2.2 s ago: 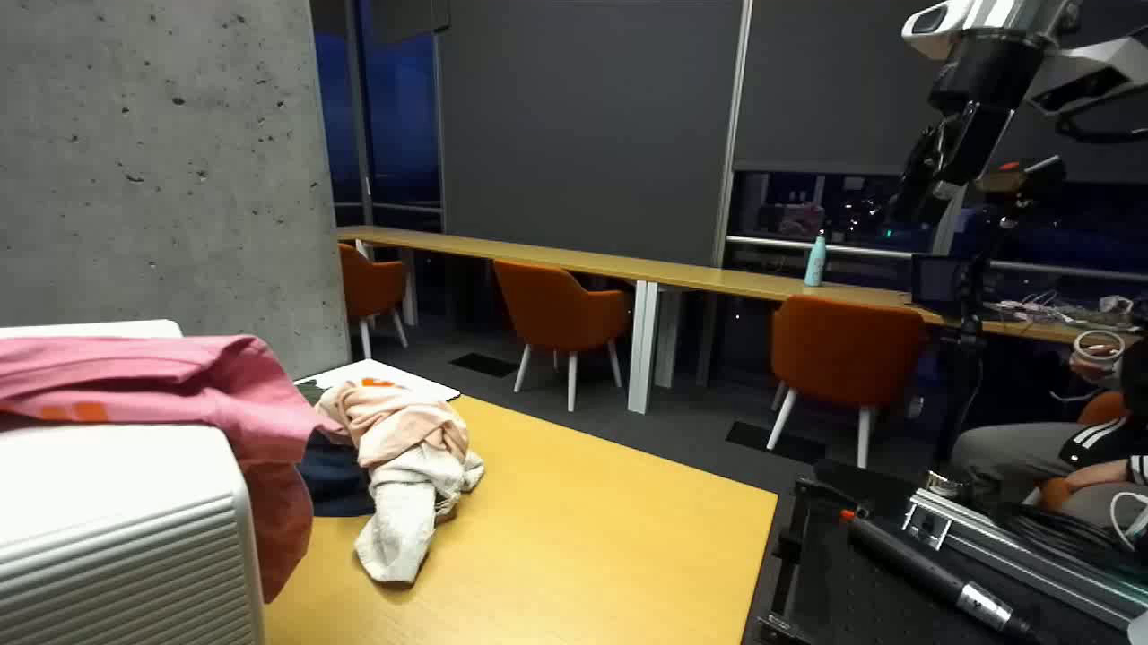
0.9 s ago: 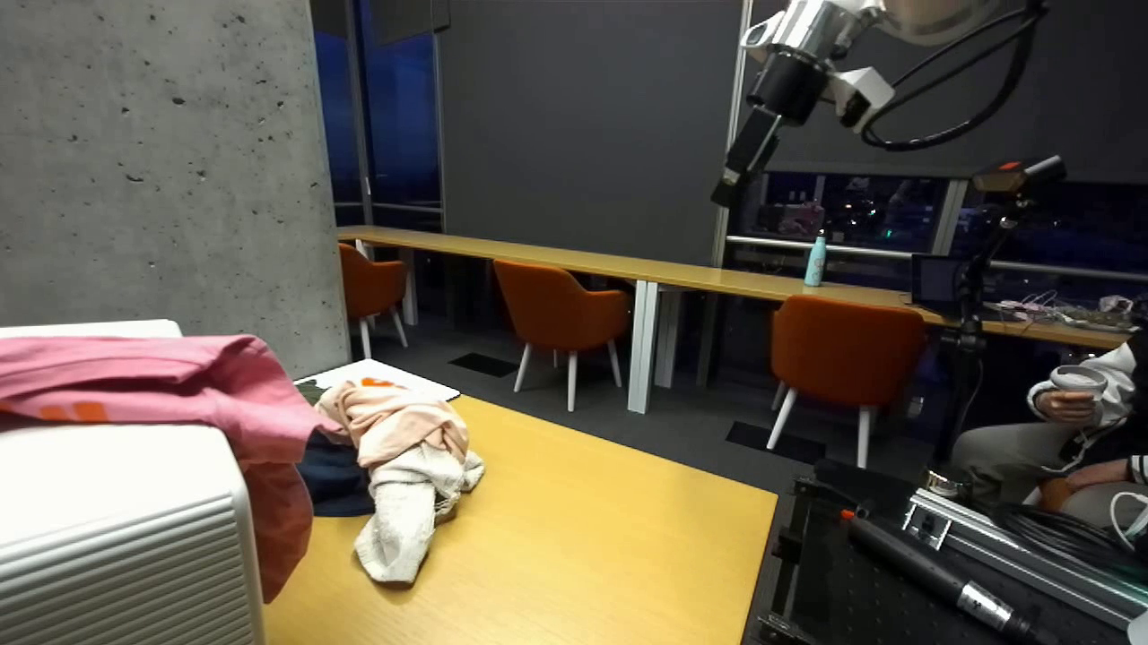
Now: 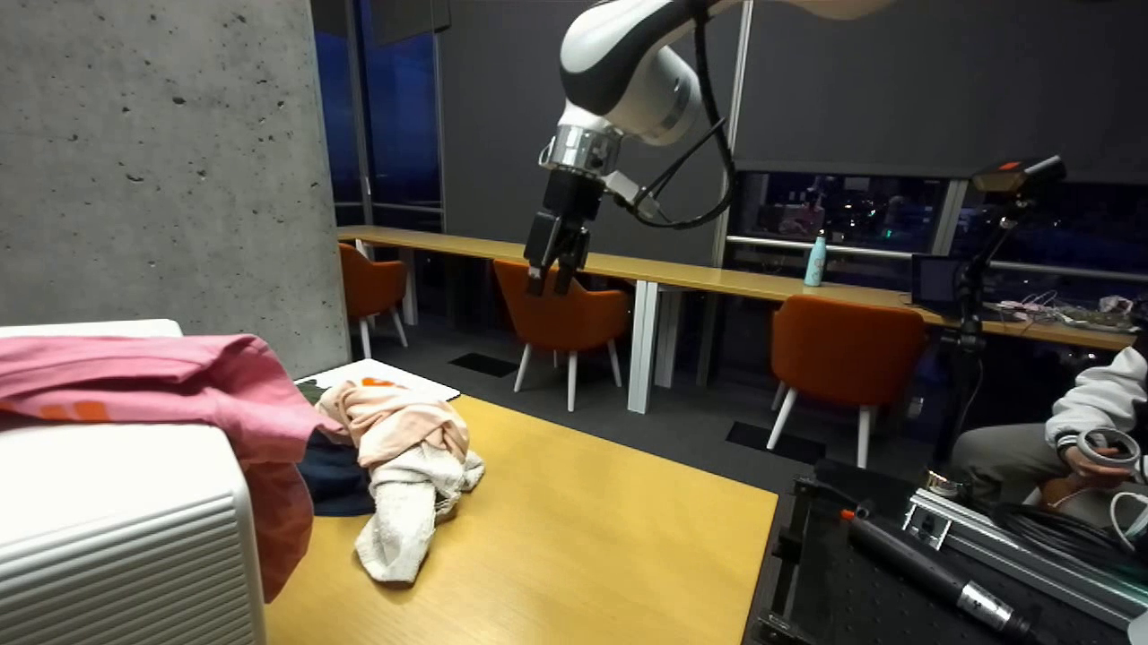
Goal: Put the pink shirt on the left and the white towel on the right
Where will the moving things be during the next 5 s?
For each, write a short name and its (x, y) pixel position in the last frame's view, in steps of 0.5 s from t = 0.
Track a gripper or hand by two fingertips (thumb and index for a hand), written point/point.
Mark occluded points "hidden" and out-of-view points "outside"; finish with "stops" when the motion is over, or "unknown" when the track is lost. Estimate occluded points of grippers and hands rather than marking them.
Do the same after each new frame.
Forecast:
light pink printed shirt: (395, 417) (395, 417) (395, 417) (395, 417) (395, 417) (395, 416) (404, 381) (411, 337) (401, 333) (420, 433) (460, 552)
white VR controller: (1105, 453) (1123, 481) (1130, 498) (1134, 483) (1137, 469) (1141, 451) (1144, 416) hidden hidden hidden hidden
human hand on the left: (1091, 448)/(1067, 455) (1105, 472)/(1084, 480) (1112, 489)/(1091, 496) (1117, 475)/(1095, 482) (1122, 461)/(1100, 468) (1127, 444)/(1106, 452) (1137, 410)/(1117, 419) outside outside outside outside
gripper: (561, 292)/(537, 294) (516, 343)/(491, 354) (489, 379)/(463, 395) (478, 406)/(458, 420) (468, 420)/(463, 424) (456, 402)/(455, 403) (425, 319)/(425, 319) (421, 189)/(421, 189) (429, 19)/(428, 18) (423, 157)/(421, 157) (499, 294)/(498, 294)

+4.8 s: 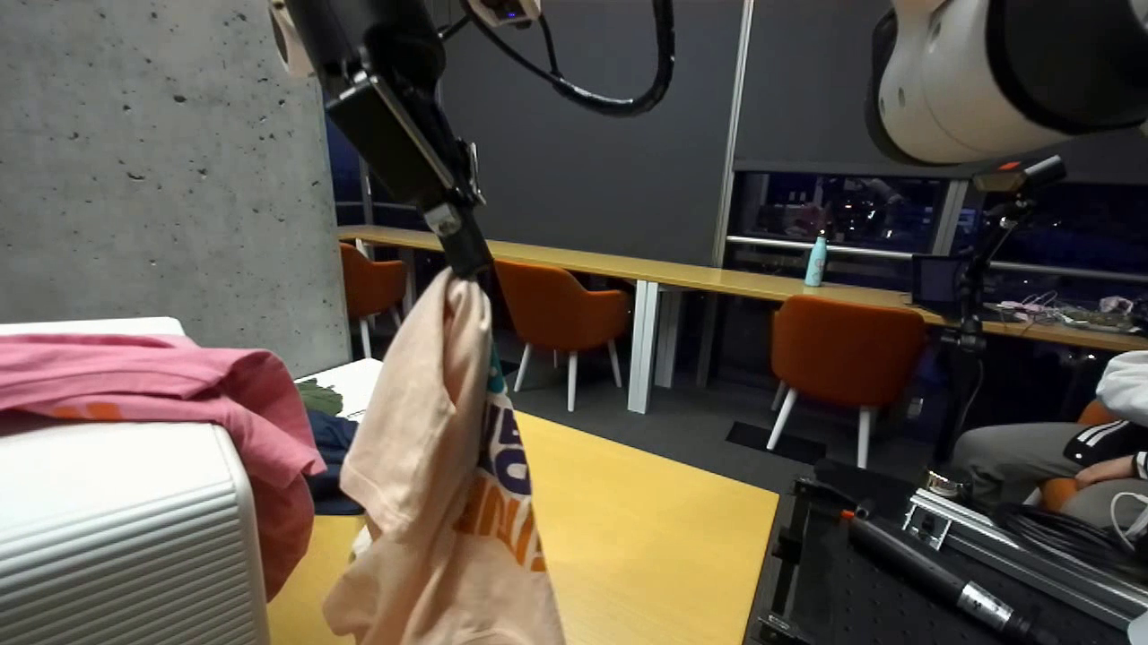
light pink printed shirt: (448, 529) (476, 587) (500, 638) stops
white VR controller: hidden hidden hidden hidden (1116, 375) (1081, 350) (1085, 367) (1084, 381) (1083, 384) (1083, 372) (1099, 343)
human hand on the left: outside outside outside outside (1099, 369)/(1082, 380) (1069, 341)/(1053, 353) (1078, 358)/(1062, 371) (1076, 372)/(1061, 384) (1075, 376)/(1061, 388) (1075, 365)/(1061, 377) (1089, 333)/(1076, 345)
gripper: (476, 270)/(476, 270) (523, 334)/(522, 334) (538, 334)/(524, 339) (515, 236)/(479, 241) (512, 256)/(475, 270) (504, 275)/(467, 291) (477, 387)/(441, 418) (444, 417)/(404, 454) (453, 459)/(419, 495) (443, 476)/(431, 490) (440, 461)/(437, 463)

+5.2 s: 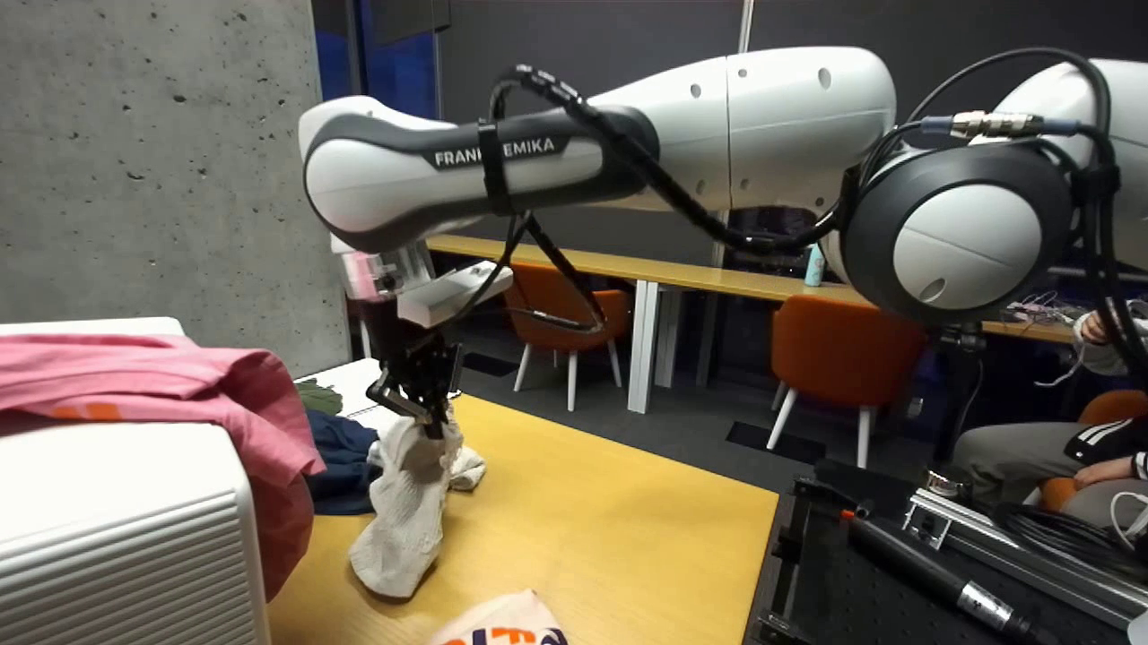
white towel: (409, 502) (441, 503) (489, 494) (539, 485) (604, 476) (700, 486) (737, 498) (741, 501) (726, 503) (684, 495) (652, 505)
white VR controller: (1109, 328) (1116, 306) (1097, 302) (1075, 306) (1040, 310) (1022, 325) (1025, 341) (1038, 346) (1051, 351) (1073, 363) (1068, 357)
human hand on the left: (1098, 317)/(1085, 328) (1100, 293)/(1082, 305) (1083, 284)/(1064, 296) (1067, 284)/(1049, 294) (1039, 289)/(1022, 296) (1021, 306)/(1003, 313) (1020, 323)/(1002, 331) (1026, 331)/(1008, 340) (1035, 335)/(1017, 346) (1057, 354)/(1041, 363) (1054, 348)/(1038, 357)
gripper: (443, 434)/(440, 437) (495, 379)/(491, 382) (567, 317)/(562, 320) (616, 302)/(611, 306) (707, 286)/(703, 291) (784, 287)/(780, 291) (828, 332)/(825, 334) (824, 381)/(821, 382) (746, 378)/(743, 378) (607, 392)/(603, 391) (560, 468)/(556, 467)

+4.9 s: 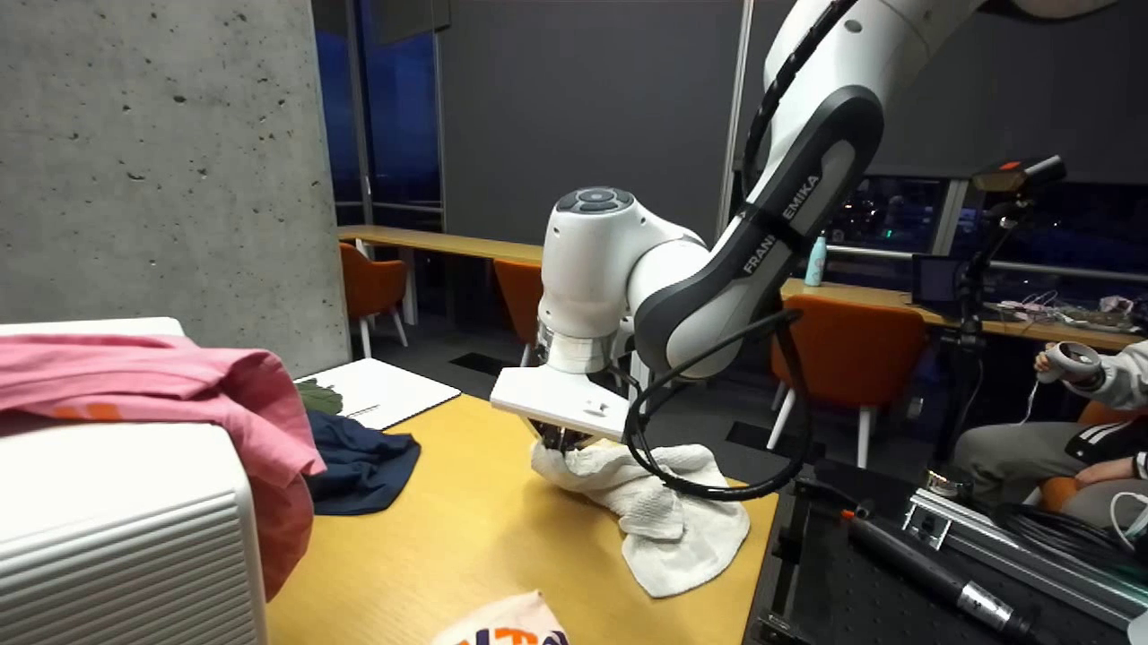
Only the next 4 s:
white VR controller: (1067, 362) (1070, 346) (1055, 348) (1051, 368) (1056, 385) (1058, 400) (1058, 414) (1054, 421) (1047, 425)
human hand on the left: (1053, 353)/(1037, 362) (1055, 337)/(1039, 346) (1040, 339)/(1022, 349) (1035, 359)/(1017, 370) (1040, 374)/(1022, 388) (1041, 389)/(1023, 405) (1038, 406)/(1021, 422) (1033, 414)/(1017, 429) (1028, 418)/(1011, 433)
gripper: (559, 456)/(555, 455) (571, 473)/(546, 467) (559, 399)/(500, 382) (543, 388)/(486, 371) (494, 399)/(437, 388) (456, 418)/(395, 413) (447, 432)/(386, 432) (452, 456)/(392, 459) (468, 468)/(407, 476)

